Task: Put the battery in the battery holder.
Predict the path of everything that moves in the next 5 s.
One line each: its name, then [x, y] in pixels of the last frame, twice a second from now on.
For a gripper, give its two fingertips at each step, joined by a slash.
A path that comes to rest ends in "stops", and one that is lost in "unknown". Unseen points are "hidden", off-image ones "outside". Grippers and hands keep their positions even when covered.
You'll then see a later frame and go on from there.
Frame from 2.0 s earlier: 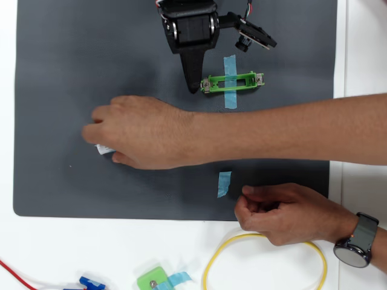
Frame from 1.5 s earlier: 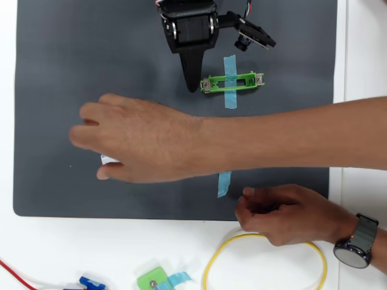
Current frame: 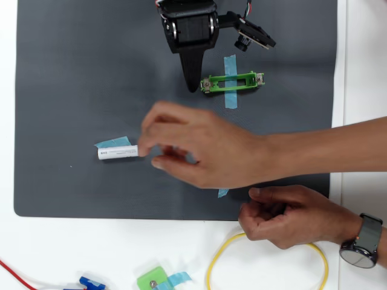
white cylindrical battery: [119, 152] [119, 162] [120, 173] [121, 179] [121, 184] [122, 188] hidden hidden hidden hidden hidden
gripper: [192, 95]/[192, 95] [192, 95]/[192, 95] [192, 95]/[192, 95] [188, 98]/[188, 99] [188, 113]/[195, 146] [179, 140]/[185, 175] [158, 142]/[165, 177] [143, 155]/[146, 187] [133, 155]/[136, 187] [132, 156]/[135, 188] [132, 156]/[134, 174]

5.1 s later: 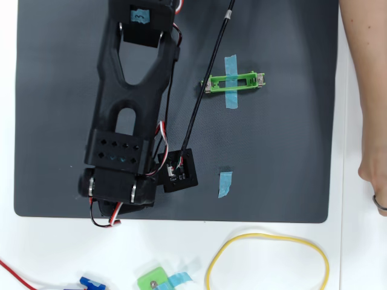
white cylindrical battery: hidden hidden hidden hidden hidden hidden [203, 85] [217, 78] [228, 73] [229, 75] [235, 81]
gripper: [132, 156]/[132, 161] [135, 152]/[135, 156] [148, 158]/[149, 163] [146, 118]/[146, 124] [148, 95]/[148, 101] [175, 75]/[175, 80] [206, 72]/[207, 77] [210, 60]/[211, 66] [227, 59]/[227, 65] [229, 58]/[229, 64] [232, 63]/[232, 68]

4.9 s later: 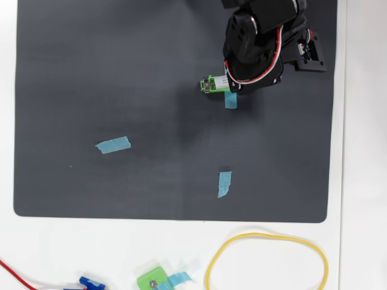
gripper: [232, 63]/[233, 68] [234, 67]/[234, 72] [230, 64]/[230, 69] [234, 62]/[234, 67] [233, 62]/[234, 66] [232, 72]/[233, 77] [232, 72]/[232, 77] [232, 72]/[232, 77] [232, 72]/[232, 77] [225, 69]/[225, 74] [226, 70]/[226, 75]

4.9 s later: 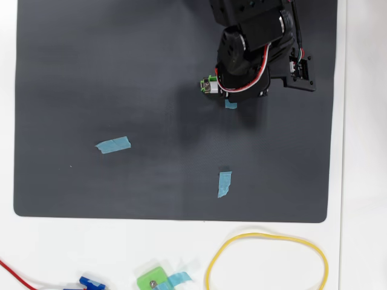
white cylindrical battery: [230, 86] [229, 84] [233, 82] [234, 81] [237, 80] stops
gripper: [225, 68]/[225, 73] [230, 75]/[230, 80] [228, 68]/[228, 73] [231, 67]/[231, 72] [233, 66]/[234, 71] stops

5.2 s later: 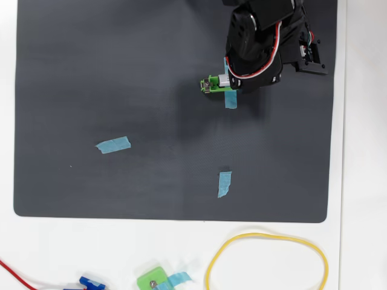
gripper: [234, 64]/[235, 69] [232, 64]/[232, 69] [232, 64]/[232, 69] [231, 64]/[234, 91] [232, 64]/[232, 64] [232, 64]/[232, 64] [232, 62]/[232, 62] [245, 62]/[245, 62] [219, 85]/[219, 85] [200, 92]/[200, 92] [180, 92]/[180, 92]

